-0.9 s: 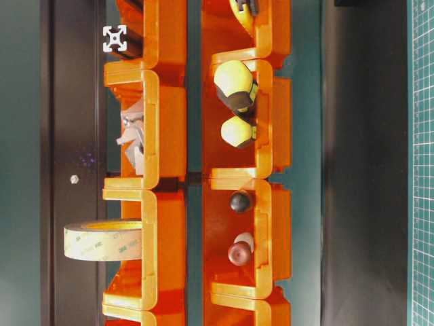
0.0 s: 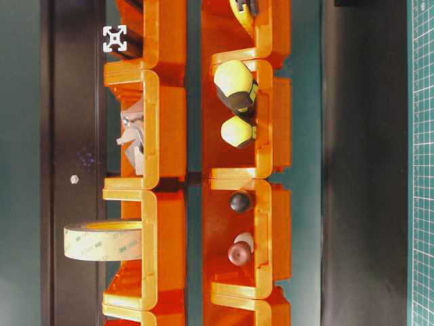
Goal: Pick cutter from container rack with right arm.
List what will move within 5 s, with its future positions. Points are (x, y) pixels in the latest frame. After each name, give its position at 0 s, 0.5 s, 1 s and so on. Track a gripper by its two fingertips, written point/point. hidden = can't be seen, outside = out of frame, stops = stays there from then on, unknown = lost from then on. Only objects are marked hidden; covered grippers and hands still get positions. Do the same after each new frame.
yellow utility cutter: (245, 12) (245, 12) (245, 12) (245, 12) (245, 12) (245, 12) (245, 12) (245, 12) (240, 12) (213, 11) (157, 11)
black robot gripper: outside outside outside outside outside (211, 5)/(262, 1) (218, 10)/(270, 5) (229, 12)/(265, 9) (233, 12)/(257, 12) outside outside

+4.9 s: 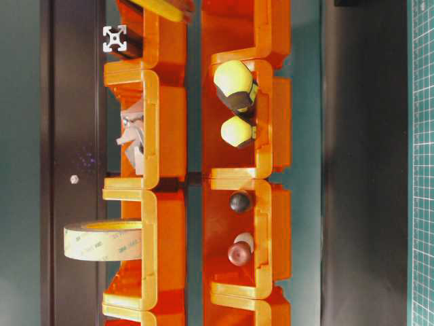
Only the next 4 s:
yellow utility cutter: (161, 6) (130, 38) (140, 79) (276, 142) (407, 202) (428, 169) hidden hidden hidden
black robot gripper: outside outside outside outside (402, 231)/(433, 206) (430, 215)/(433, 181) (433, 214)/(433, 174) outside outside

